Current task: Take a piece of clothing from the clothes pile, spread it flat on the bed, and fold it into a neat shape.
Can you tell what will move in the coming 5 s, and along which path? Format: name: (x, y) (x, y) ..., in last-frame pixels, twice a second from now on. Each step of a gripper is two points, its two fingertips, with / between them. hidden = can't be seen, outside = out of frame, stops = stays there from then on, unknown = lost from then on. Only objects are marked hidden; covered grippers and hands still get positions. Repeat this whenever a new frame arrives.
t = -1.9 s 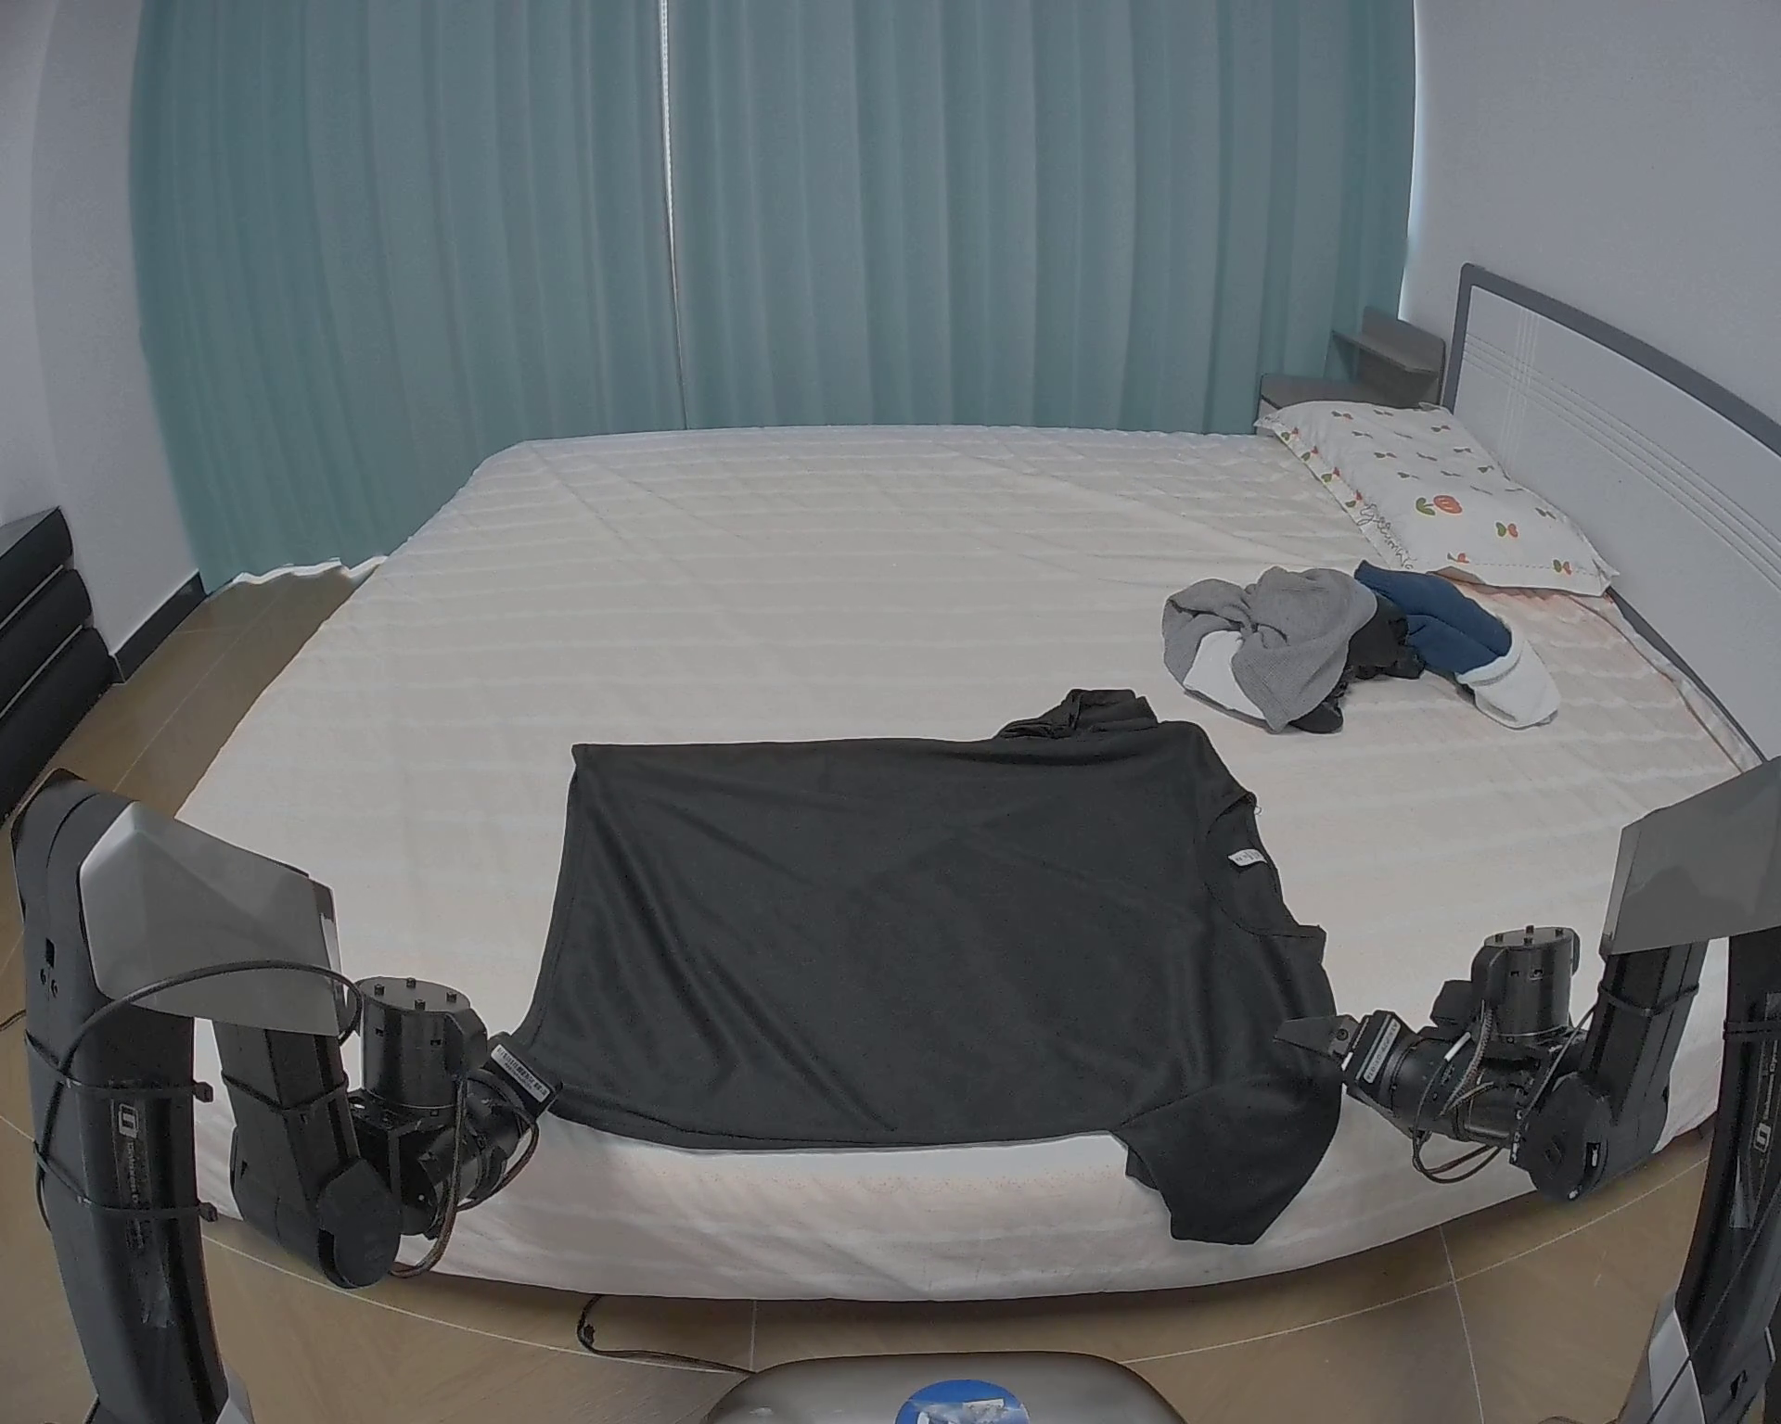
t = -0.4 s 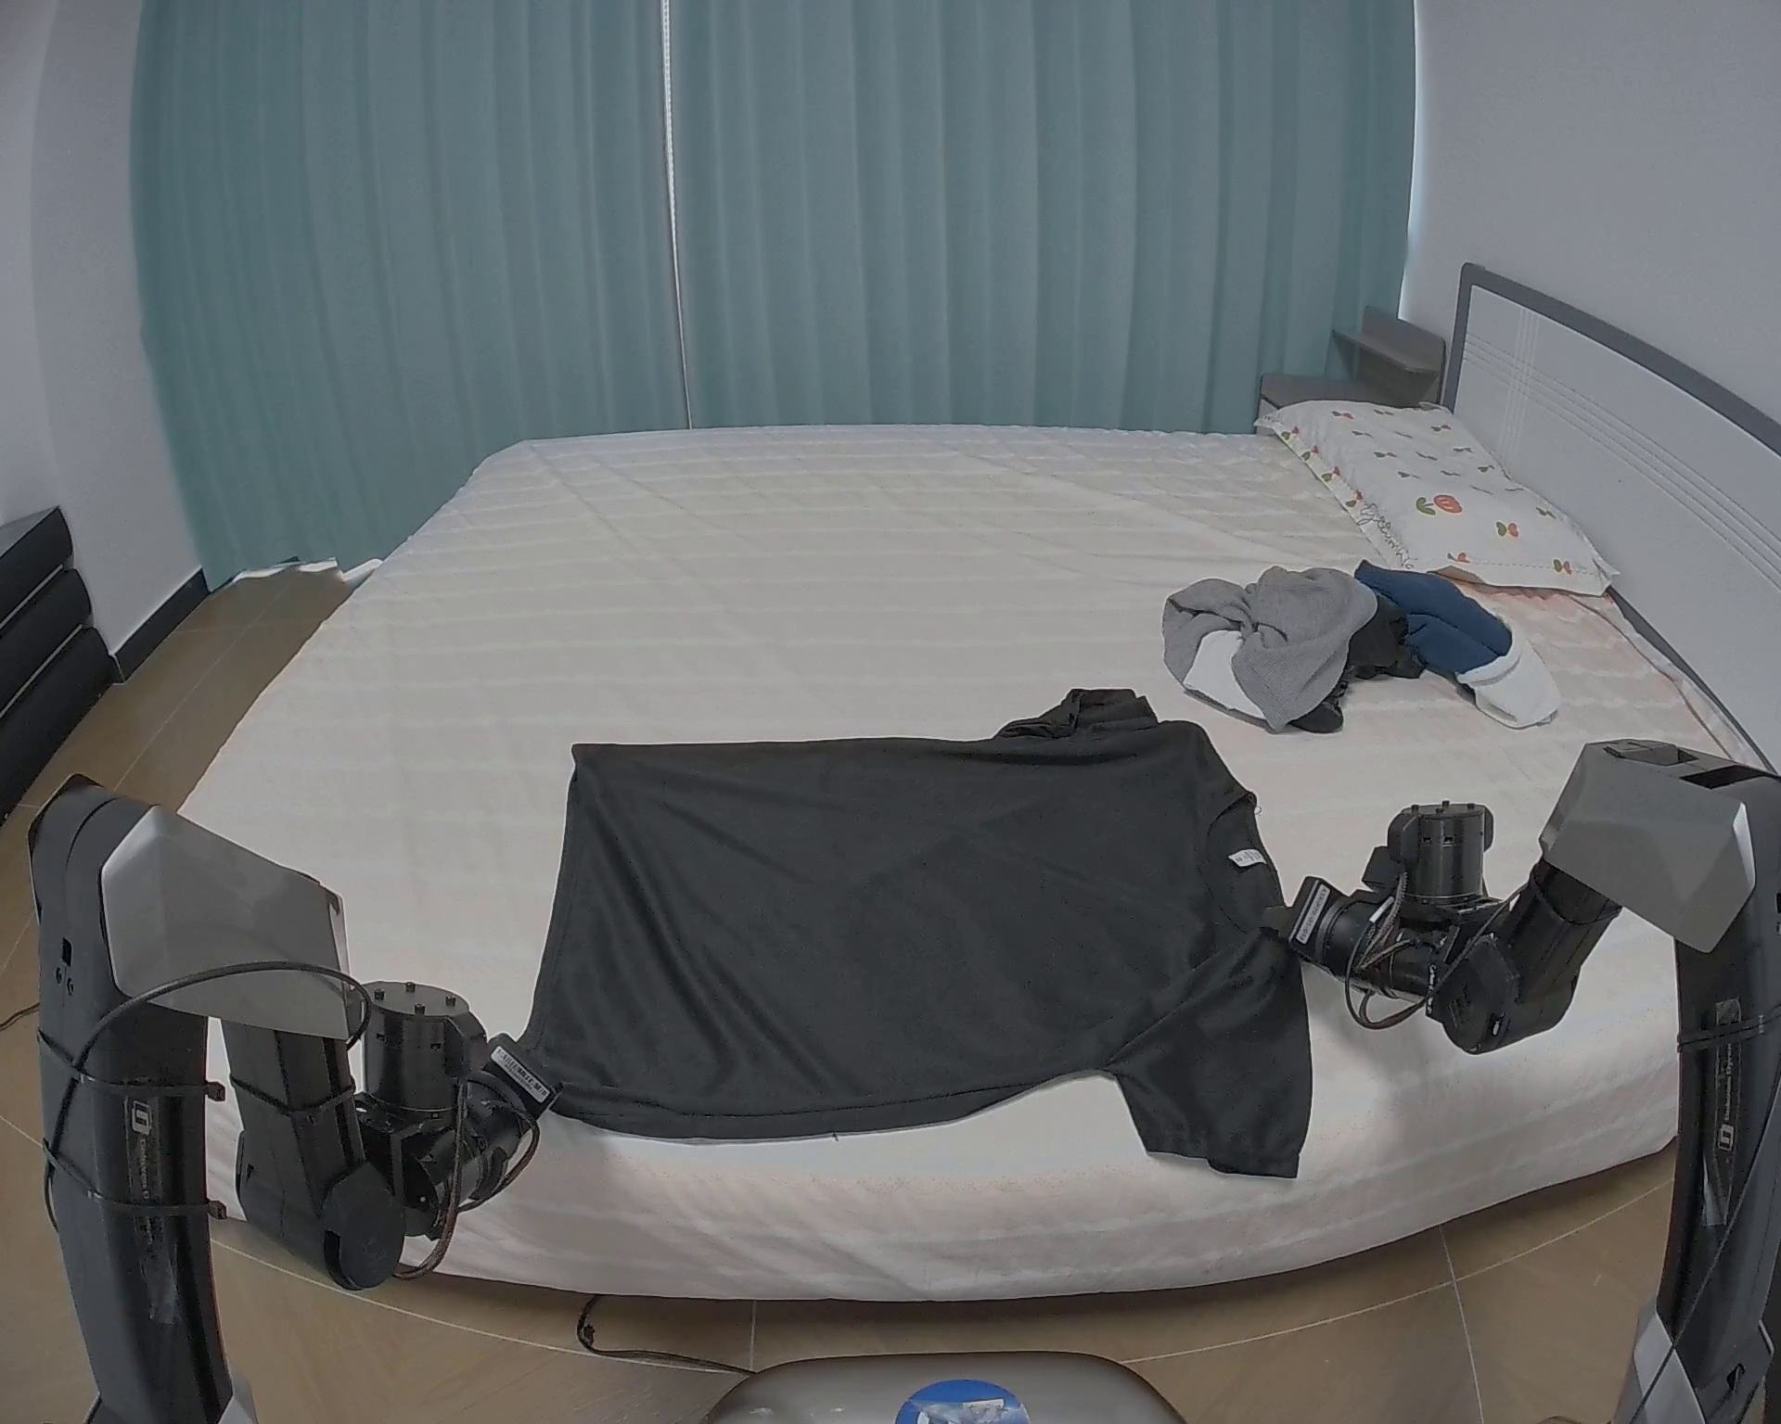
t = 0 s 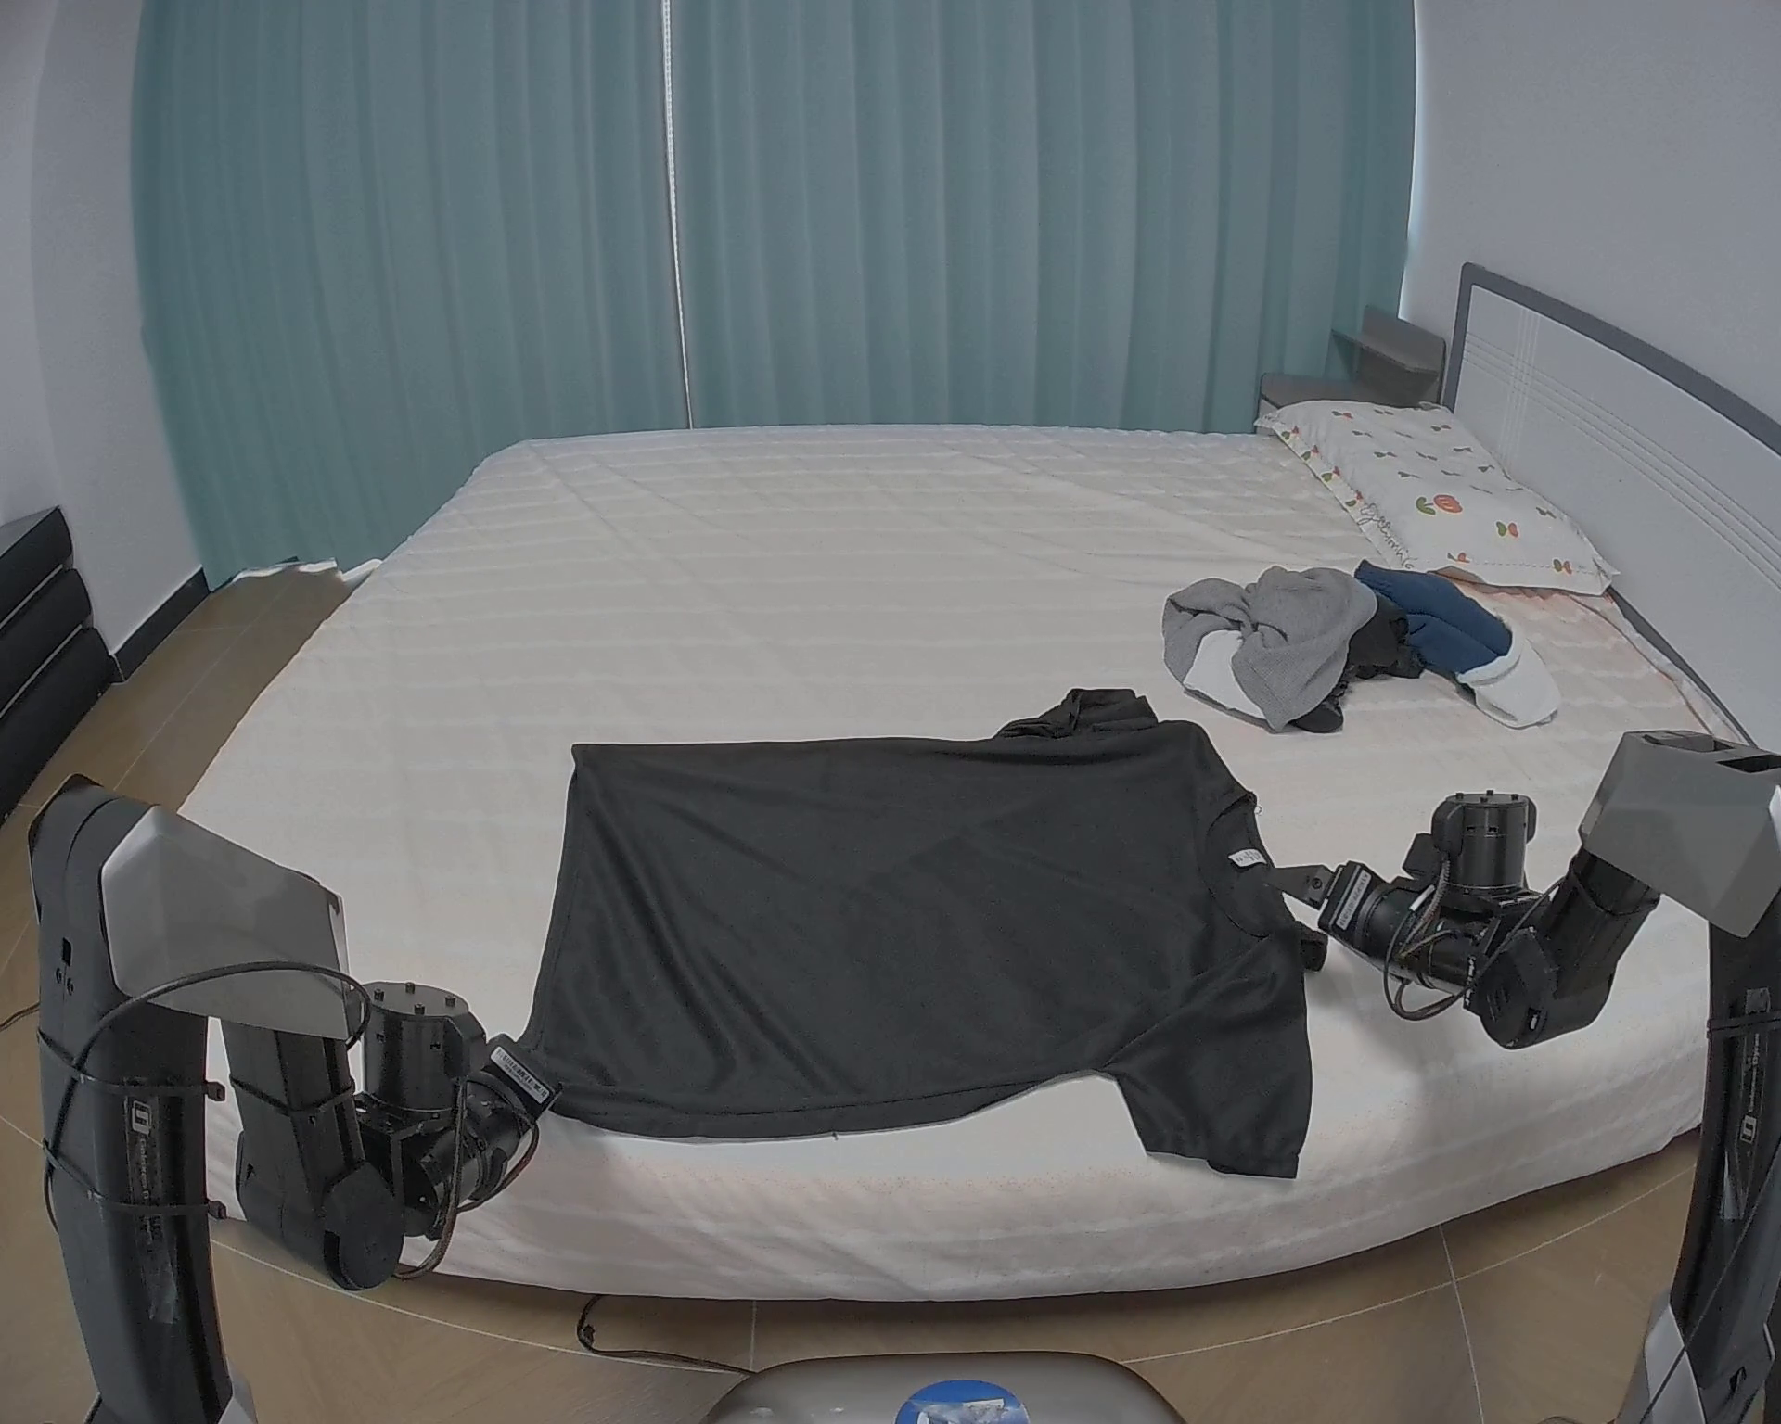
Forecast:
black T-shirt: (927, 932) (927, 932) (927, 932) (927, 932) (928, 933) (931, 937) (935, 951) (936, 968) (938, 997) (938, 1032) (937, 1035)
robot's left gripper: (531, 1083)/(535, 1078) (534, 1088)/(538, 1083) (534, 1088)/(538, 1083) (534, 1088)/(539, 1082) (534, 1088)/(538, 1083) (530, 1089)/(534, 1085) (513, 1118)/(518, 1114) (503, 1162)/(508, 1159) (489, 1191)/(496, 1189) (477, 1253)/(485, 1252) (478, 1268)/(485, 1268)
robot's right gripper: (1276, 867)/(1348, 918) (1258, 1006)/(1323, 1040) (1255, 1063)/(1322, 1078) (1247, 1059)/(1313, 1072) (1280, 1060)/(1284, 1061) (1319, 1100)/(1323, 1101) (1354, 1165)/(1357, 1165) (1374, 1175)/(1378, 1176) (1396, 1200)/(1400, 1201) (1415, 1232)/(1420, 1232) (1431, 1224)/(1436, 1224)

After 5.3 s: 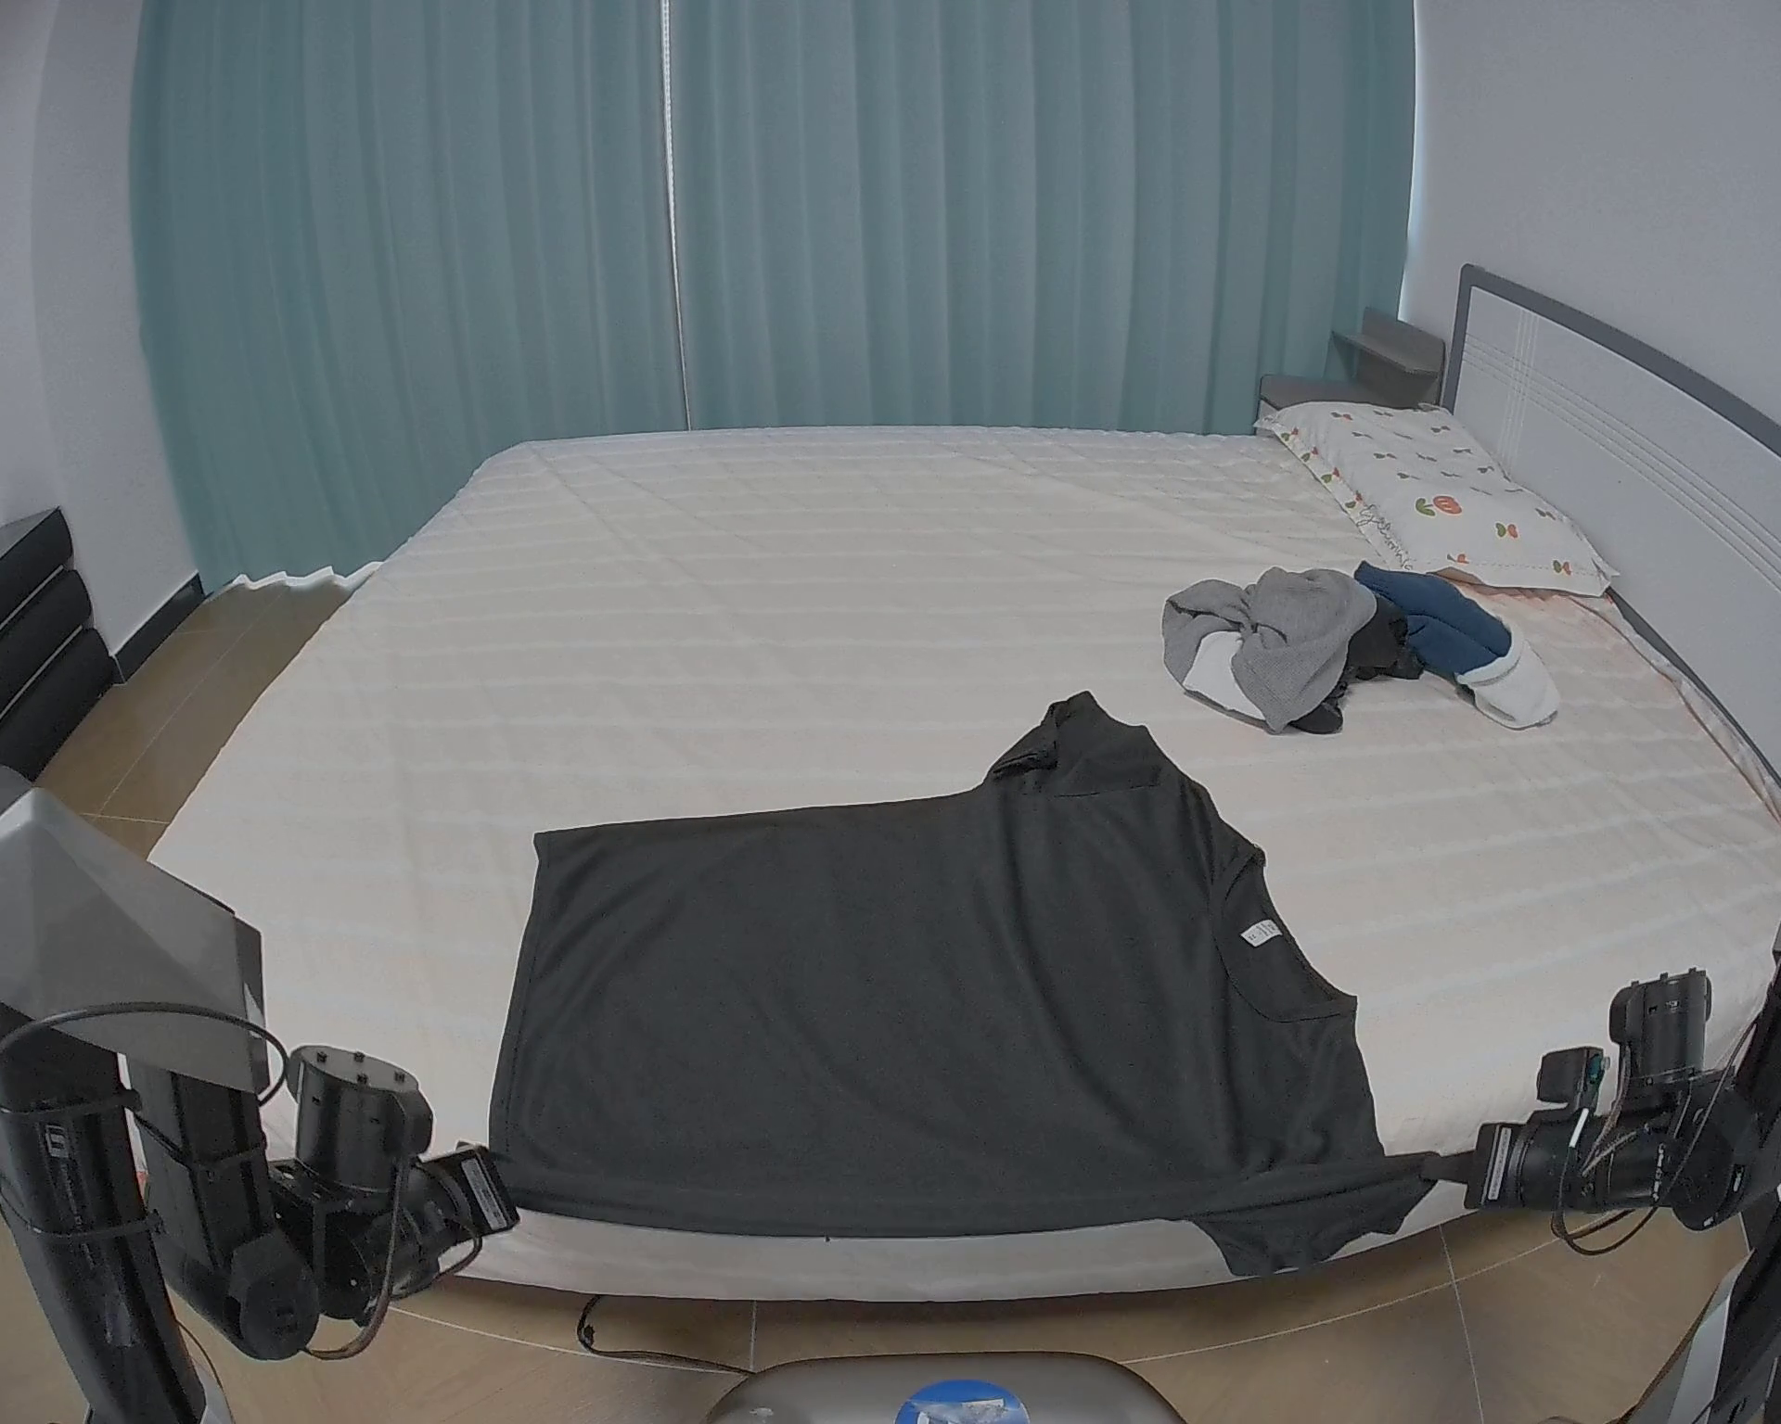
black T-shirt: (935, 1015) (937, 993) (939, 971) (941, 955) (942, 958) (943, 961) (940, 957) stops
robot's left gripper: (466, 1178)/(473, 1176) (463, 1045)/(469, 1042) (466, 999)/(472, 995) (473, 1009)/(479, 1006) (449, 1078)/(455, 1074) (464, 1034)/(470, 1030) (485, 980)/(491, 976) (510, 970)/(516, 967) (507, 958)/(512, 954) (520, 945)/(526, 941) (492, 977)/(583, 920)
robot's right gripper: (1433, 1158)/(1437, 1158) (1405, 1016)/(1409, 1016) (1377, 954)/(1382, 955) (1377, 945)/(1381, 947) (1425, 1026)/(1429, 1028) (1430, 999)/(1434, 1000) (1359, 935)/(1363, 937) (1328, 914)/(1332, 917) (1365, 885)/(1369, 887) (1343, 893)/(1347, 896) (1289, 881)/(1356, 938)

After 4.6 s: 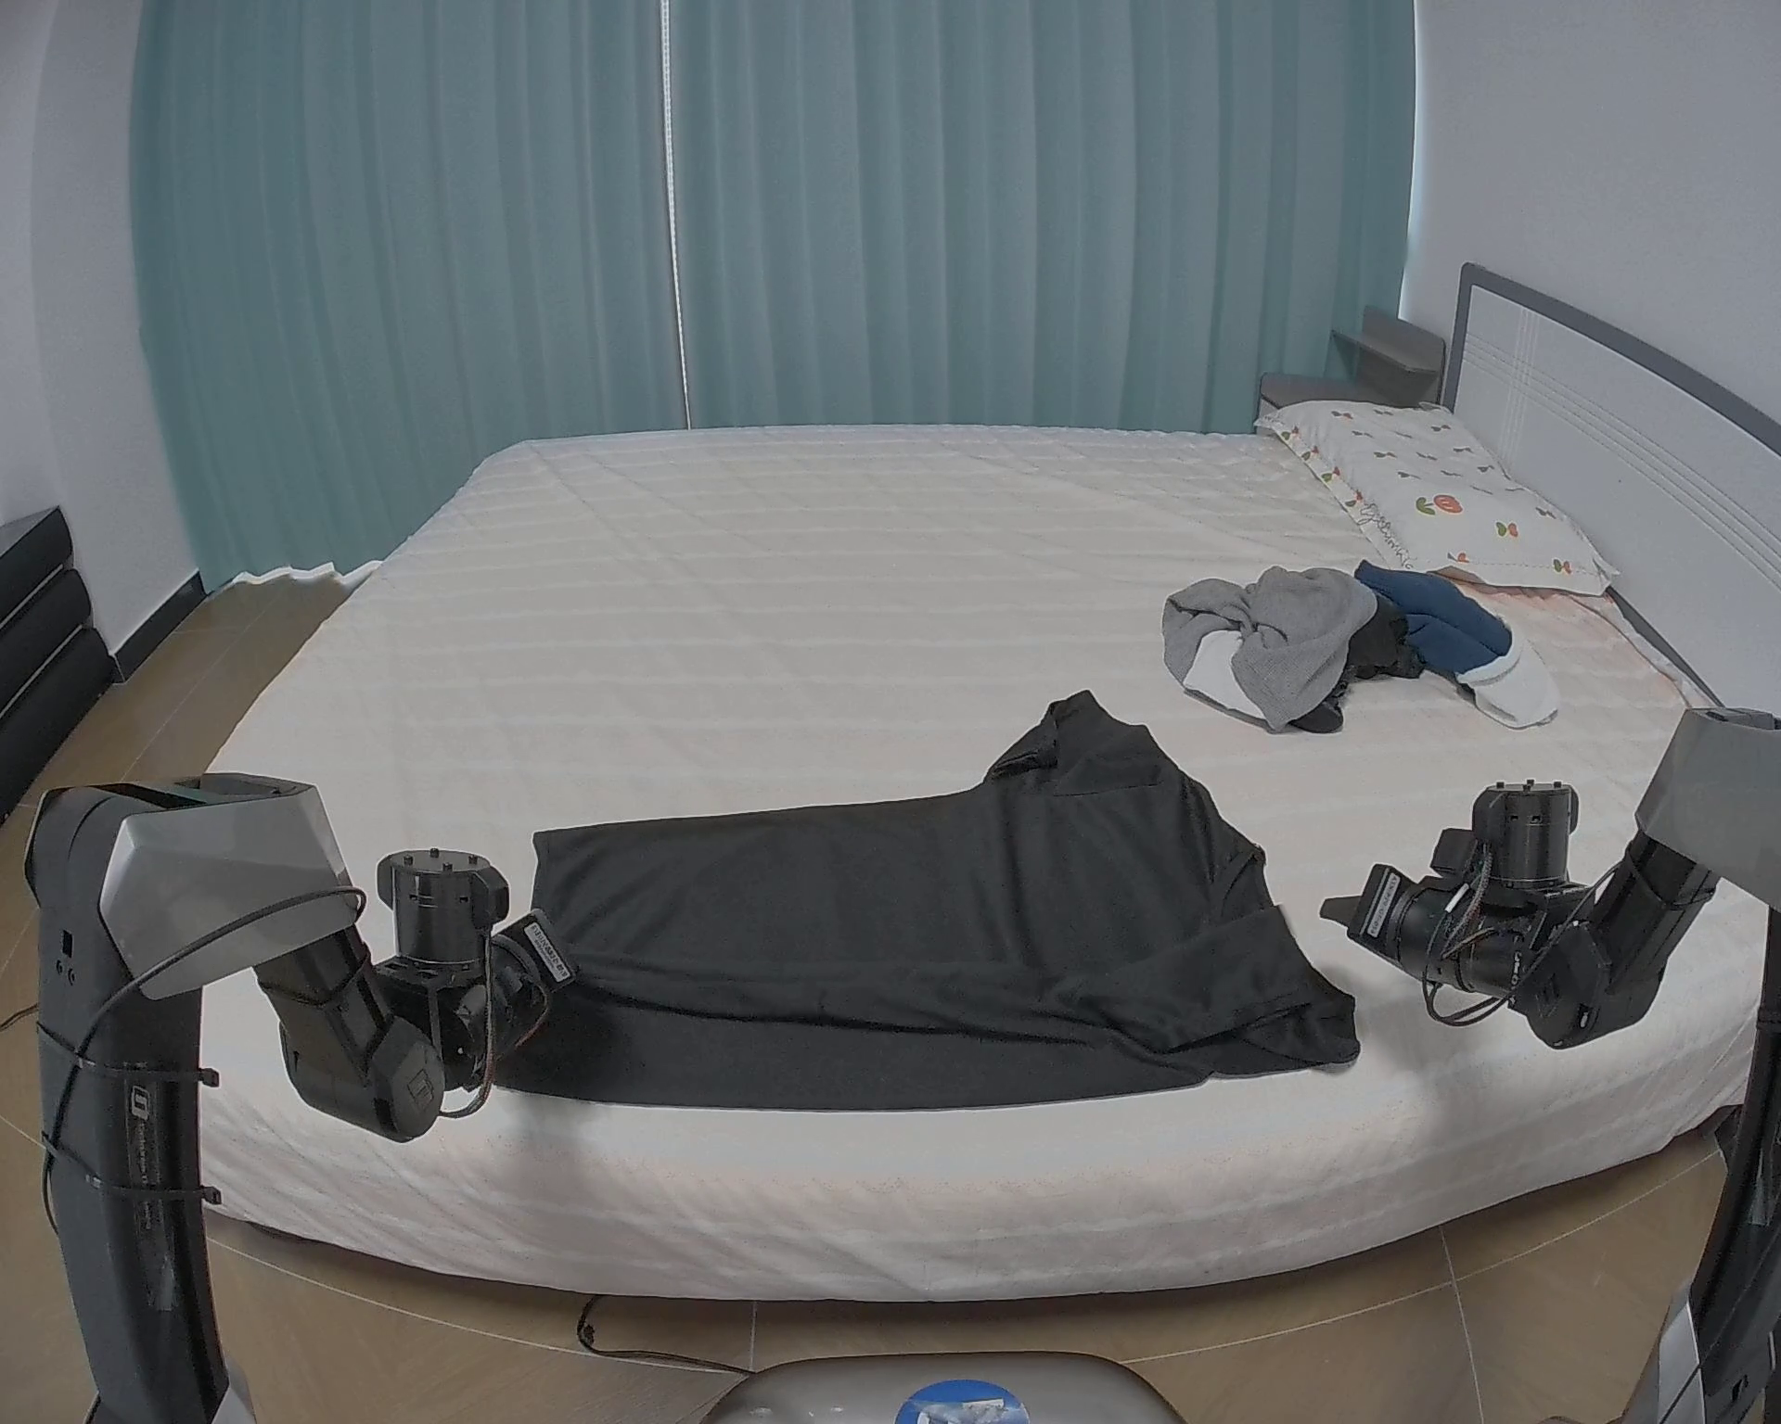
black T-shirt: (935, 946) (935, 946) (936, 987) (938, 1029) stops
robot's left gripper: (520, 950)/(535, 941) (492, 971)/(579, 909) (462, 954)/(535, 867) (505, 1026)/(570, 935) (511, 1044)/(572, 952) (513, 1048)/(574, 956) (514, 1050)/(575, 959) (514, 1052)/(575, 961) (510, 1048)/(572, 959) stops
robot's right gripper: (1332, 895)/(1344, 902) (1293, 888)/(1358, 950) (1308, 895)/(1355, 987) (1228, 970)/(1287, 1058) (1193, 1020)/(1261, 1101) (1180, 1042)/(1256, 1123) (1162, 1046)/(1240, 1124) (1212, 1053)/(1216, 1057) (1234, 1033)/(1239, 1037) (1259, 1063)/(1264, 1066) (1216, 1059)/(1313, 1113)

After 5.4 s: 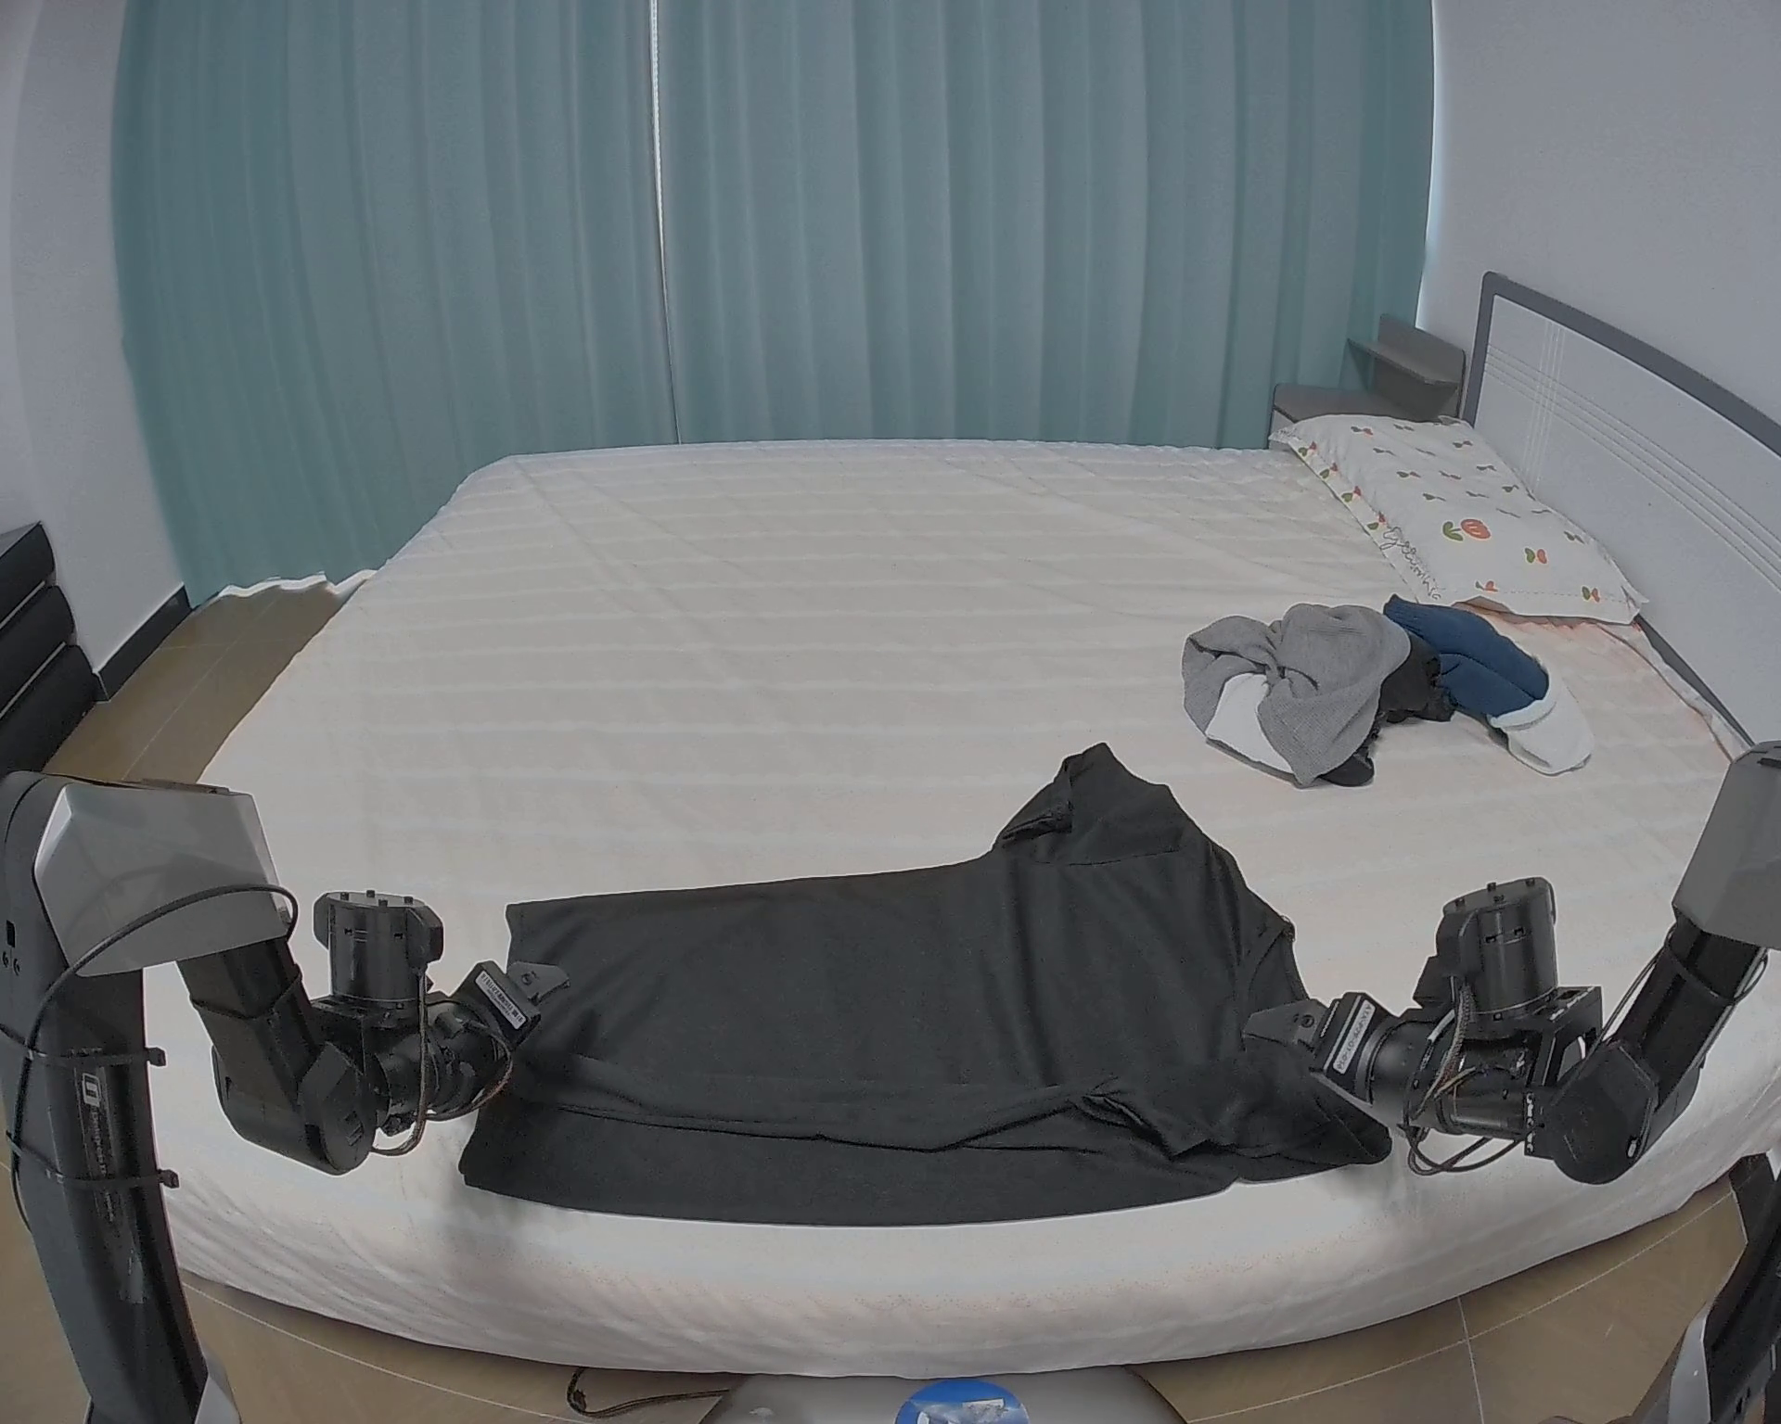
robot's left gripper: (498, 1055)/(562, 981) (502, 1017)/(506, 1012) (487, 1011)/(491, 1006) (484, 1008)/(488, 1003) (499, 1041)/(503, 1037) (487, 1049)/(516, 1019) (494, 1086)/(571, 1010) (521, 1049)/(526, 1044) (503, 1041)/(508, 1037) stops
robot's right gripper: (1256, 1013)/(1344, 1075) (1293, 960)/(1364, 1033) (1254, 969)/(1327, 1030) (1244, 986)/(1314, 1045) (1266, 1017)/(1335, 1069) (1268, 1024)/(1337, 1075) (1268, 1024)/(1337, 1076) (1265, 1024)/(1334, 1075) (1244, 1016)/(1314, 1065) (1216, 1032)/(1283, 1074) (1267, 1021)/(1271, 1024)

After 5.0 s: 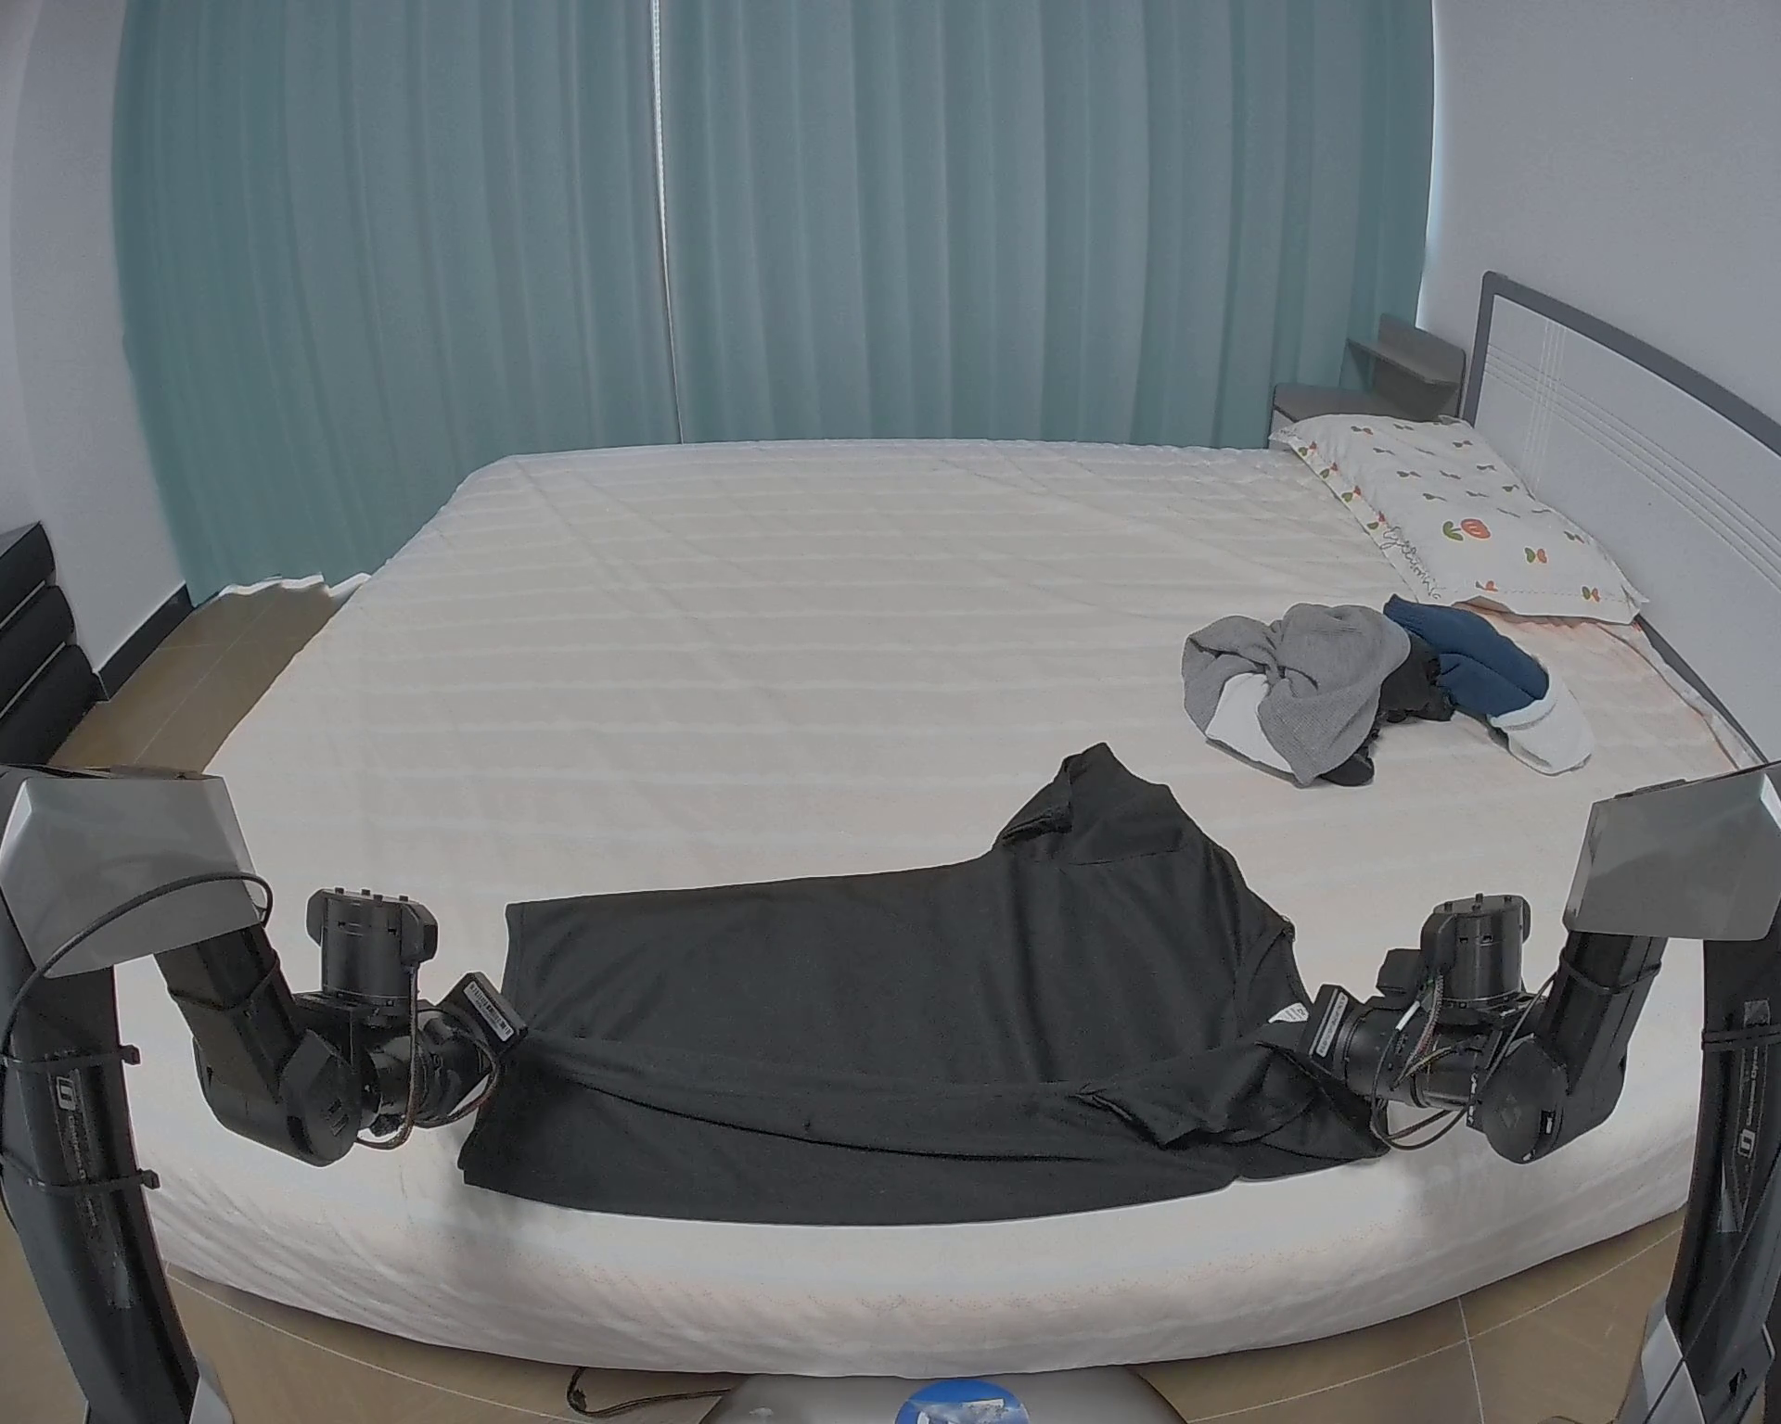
robot's left gripper: (502, 1038)/(507, 1034) (505, 1022)/(510, 1017) (508, 1026)/(513, 1021) (513, 1039)/(523, 1028) (485, 1075)/(556, 992) stops
robot's right gripper: (1267, 1021)/(1271, 1024) (1289, 951)/(1292, 954) (1294, 925)/(1297, 927) (1274, 949)/(1278, 952) (1251, 907)/(1313, 963) (1220, 952)/(1284, 1029) (1207, 973)/(1269, 1053) (1211, 971)/(1272, 1055) (1207, 981)/(1272, 1065) (1215, 979)/(1256, 1037) (1250, 1008)/(1253, 1013)

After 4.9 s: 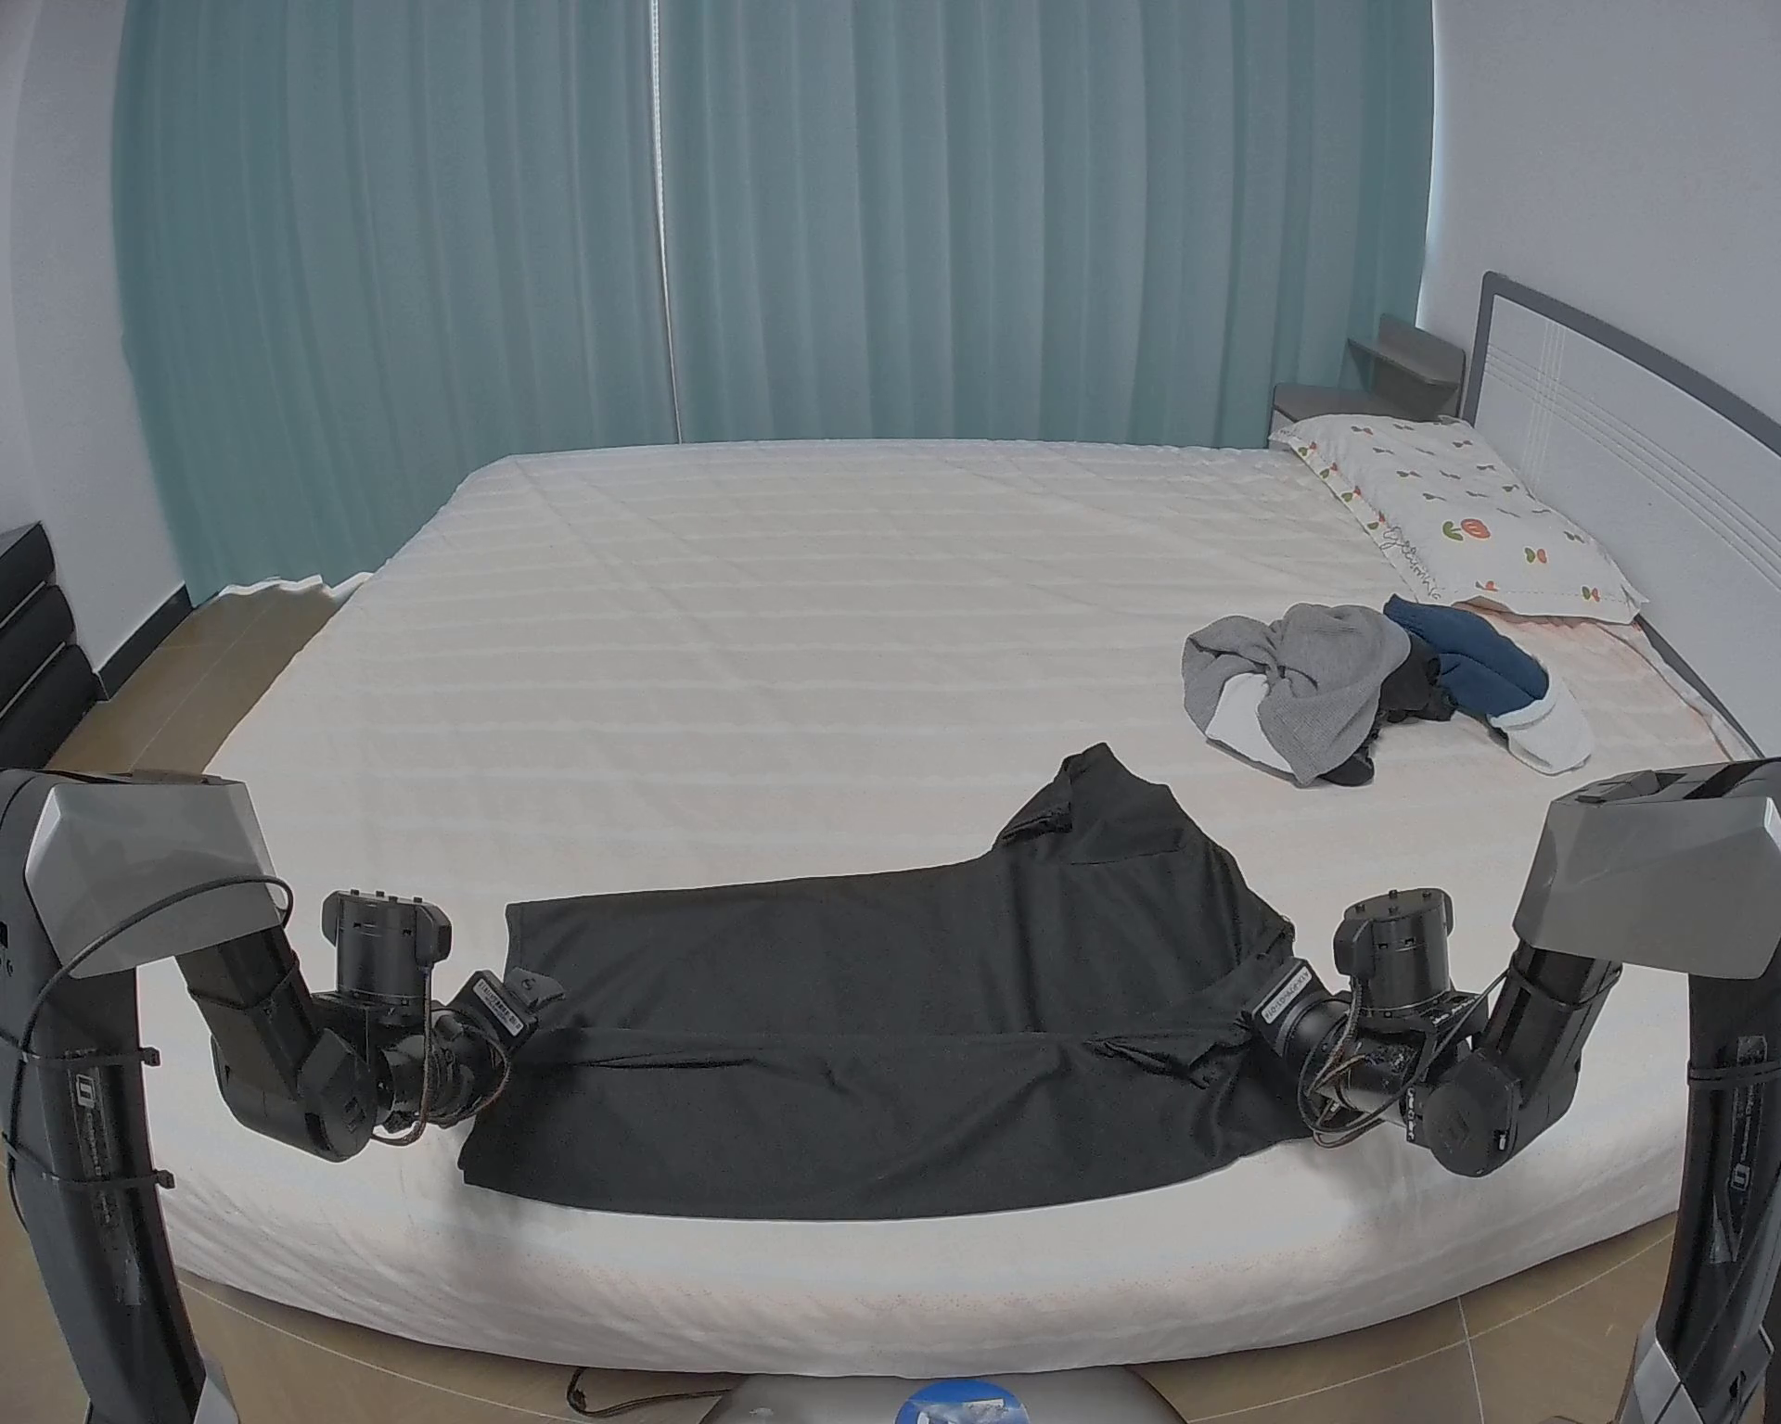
robot's right gripper: (1247, 1003)/(1251, 1008) (1222, 977)/(1271, 1045) (1203, 922)/(1265, 1011) (1207, 897)/(1270, 989) (1213, 919)/(1283, 1008) (1222, 911)/(1294, 1001) (1170, 969)/(1248, 1053) (1161, 964)/(1234, 1048) (1219, 992)/(1224, 998) (1235, 1017)/(1239, 1022) (1237, 935)/(1307, 1022)

